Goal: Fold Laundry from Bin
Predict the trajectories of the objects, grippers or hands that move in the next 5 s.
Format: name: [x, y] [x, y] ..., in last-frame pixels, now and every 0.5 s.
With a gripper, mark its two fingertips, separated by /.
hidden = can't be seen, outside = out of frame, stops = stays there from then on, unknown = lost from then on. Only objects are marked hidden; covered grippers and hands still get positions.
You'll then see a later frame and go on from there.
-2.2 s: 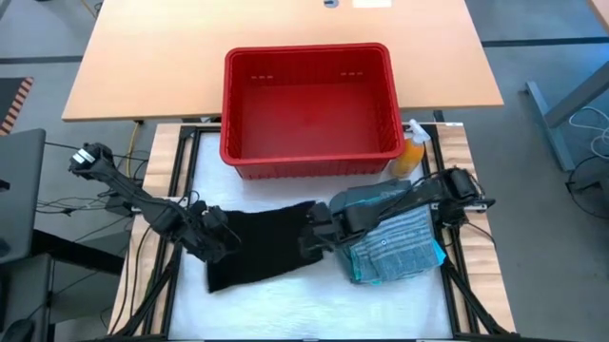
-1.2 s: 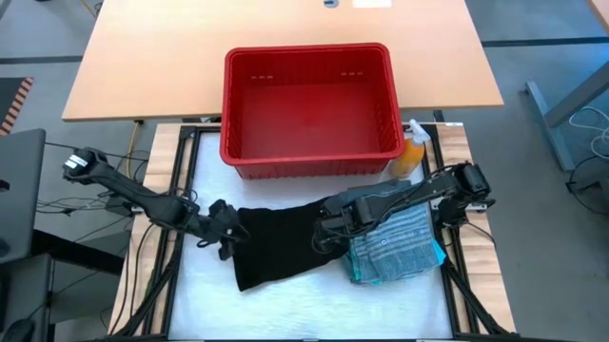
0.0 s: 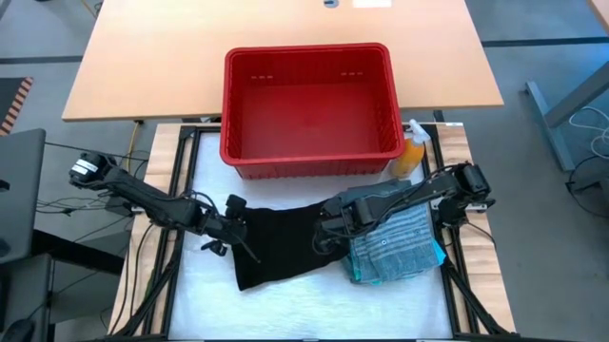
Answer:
black cloth: [286, 242] [286, 242] [288, 238] [287, 237] [285, 238] [289, 239] [301, 241] [313, 243] [318, 244] stops
robot's left gripper: [247, 222]/[243, 231] [249, 226]/[249, 226] [257, 247]/[257, 247] [243, 243]/[243, 243] [216, 234]/[217, 237] [253, 237]/[253, 245] [279, 232]/[280, 235] [318, 228]/[318, 231] [323, 235]/[323, 238] [333, 240]/[332, 242] [286, 198]/[286, 199]
robot's right gripper: [336, 228]/[337, 226] [336, 226]/[338, 225] [336, 216]/[338, 215] [333, 212]/[335, 211] [333, 214]/[334, 213] [331, 212]/[333, 211] [319, 207]/[320, 205] [341, 218]/[343, 216] [358, 226]/[360, 225] [356, 227]/[358, 226] [350, 227]/[352, 225]

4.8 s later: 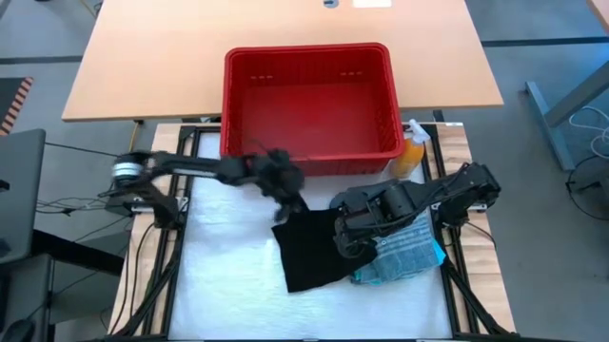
black cloth: [320, 247] [310, 250] [300, 257] [289, 261] [288, 261] [288, 261] [289, 265] [290, 269] [316, 260] [349, 247] [380, 235]
robot's left gripper: [310, 211]/[310, 213] [267, 203]/[267, 204] [257, 197]/[257, 198] [246, 237]/[246, 238] [256, 222]/[256, 222] [269, 238]/[269, 239] [272, 228]/[273, 236] [275, 240]/[277, 251] [279, 254]/[279, 254] [309, 233]/[309, 233] [371, 229]/[371, 229]
robot's right gripper: [355, 228]/[357, 226] [315, 228]/[317, 227] [284, 248]/[285, 247] [279, 259]/[280, 257] [276, 286]/[280, 274] [288, 291]/[302, 288] [304, 286]/[316, 287] [306, 281]/[317, 283] [306, 269]/[308, 268] [330, 250]/[332, 249] [396, 238]/[398, 237]

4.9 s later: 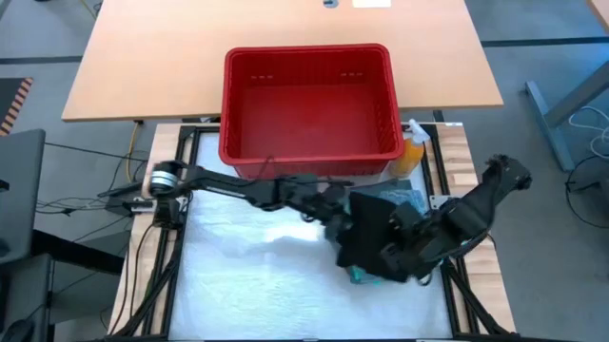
black cloth: [375, 237] [402, 229] [403, 229] [403, 230] [401, 230] [399, 231] [397, 231] [397, 230] [397, 230] [397, 230] [386, 229]
robot's left gripper: [360, 228]/[360, 228] [385, 226]/[386, 226] [386, 219]/[388, 221] [381, 227]/[385, 232] [370, 230]/[373, 237] [370, 217]/[372, 226] [385, 211]/[387, 218] [374, 200]/[376, 206] [337, 208]/[340, 216] [308, 210]/[314, 220] [314, 229]/[321, 235]
robot's right gripper: [389, 239]/[391, 238] [416, 224]/[418, 222] [426, 216]/[429, 209] [436, 221]/[438, 209] [399, 237]/[397, 223] [390, 250]/[391, 241] [397, 260]/[396, 254] [403, 263]/[403, 260] [421, 231]/[424, 228] [424, 228]/[437, 225] [418, 229]/[434, 225]

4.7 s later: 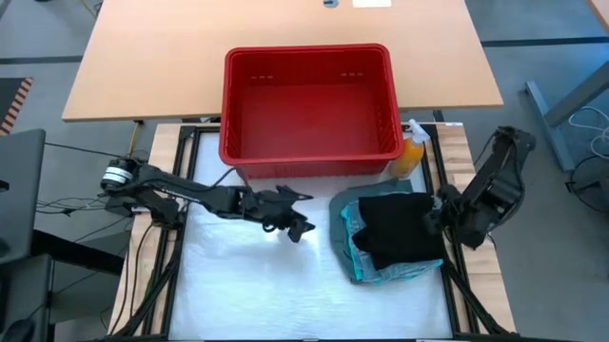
black cloth: [397, 230] [378, 229] [359, 227] [341, 226] [341, 226] [343, 229] [339, 237] [345, 235] [359, 233] [349, 232] [339, 234]
blue striped cloth: [391, 238] [372, 236] [354, 234] [335, 232] [335, 232] [339, 234] [334, 237] [339, 237] [351, 236] [344, 235] [332, 236]
turquoise cloth: [391, 239] [372, 237] [354, 236] [335, 234] [335, 234] [339, 235] [334, 238] [339, 238] [350, 237] [344, 237] [331, 238]
grey cloth: [380, 230] [362, 228] [345, 226] [327, 224] [328, 224] [334, 226] [337, 230] [340, 229] [346, 227] [339, 226] [332, 228]
robot's left gripper: [309, 218]/[315, 226] [317, 228]/[325, 233] [313, 231]/[320, 238] [285, 217]/[291, 218] [288, 225]/[296, 225] [315, 231]/[321, 232] [327, 234]/[329, 234] [327, 232]/[330, 233] [327, 234]/[329, 234] [323, 235]/[326, 236] [322, 236]/[325, 237]
robot's right gripper: [423, 226]/[438, 222] [414, 239]/[430, 235] [376, 242]/[390, 240] [356, 232]/[369, 230] [356, 235]/[369, 232] [355, 236]/[367, 232] [351, 248]/[354, 246] [359, 243]/[369, 240] [374, 236]/[387, 233] [367, 234]/[381, 231] [345, 239]/[355, 237]

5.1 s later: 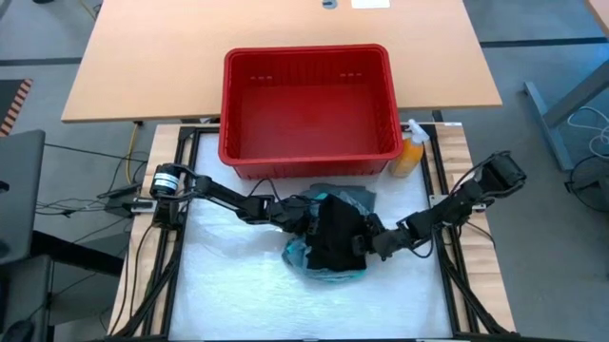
black cloth: [337, 235] [338, 234] [340, 234] [340, 231] [340, 224] [345, 203] [350, 146] [326, 99] [320, 110] [312, 113] [307, 112]
blue striped cloth: [329, 237] [330, 234] [331, 231] [331, 226] [330, 218] [332, 193] [333, 132] [318, 95] [314, 108] [306, 114] [301, 116]
turquoise cloth: [328, 238] [329, 235] [330, 232] [330, 227] [329, 219] [331, 194] [329, 133] [317, 96] [314, 109] [306, 115] [301, 117]
grey cloth: [330, 229] [330, 227] [329, 225] [329, 222] [328, 218] [330, 196] [330, 135] [317, 98] [313, 110] [302, 116] [295, 117]
robot's left gripper: [322, 237]/[325, 237] [327, 236]/[329, 236] [328, 231]/[330, 231] [327, 234]/[329, 234] [325, 221]/[327, 222] [329, 206]/[330, 207] [327, 129]/[328, 131] [318, 101]/[321, 101] [306, 114]/[309, 114] [281, 109]/[288, 109] [262, 82]/[269, 85]
robot's right gripper: [344, 241]/[352, 240] [345, 236]/[349, 235] [344, 226]/[348, 225] [345, 226]/[348, 223] [343, 214]/[347, 211] [347, 195]/[351, 192] [341, 123]/[345, 121] [329, 102]/[333, 100] [321, 116]/[326, 114] [323, 114]/[335, 110] [330, 117]/[344, 111]

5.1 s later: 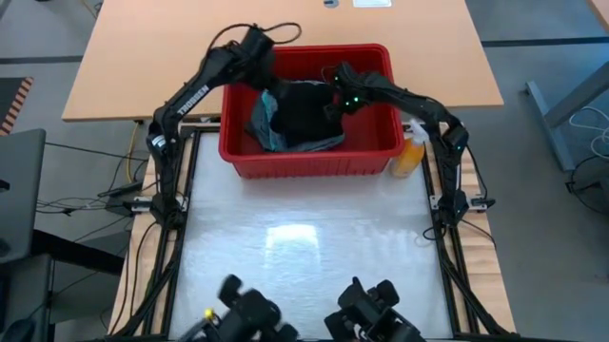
robot's left gripper: [272, 83]/[279, 87] [295, 109]/[300, 113] [290, 109]/[294, 112] [290, 114]/[294, 119] [289, 184]/[291, 191] [253, 187]/[254, 192] [232, 186]/[232, 191] [231, 187]/[230, 190] [237, 192]/[237, 194] stops
robot's right gripper: [332, 116]/[346, 110] [338, 95]/[351, 87] [346, 104]/[358, 91] [364, 137]/[376, 123] [342, 190]/[346, 173] [344, 200]/[344, 200] [361, 193]/[361, 193] [369, 201]/[369, 201] [372, 198]/[372, 198] stops

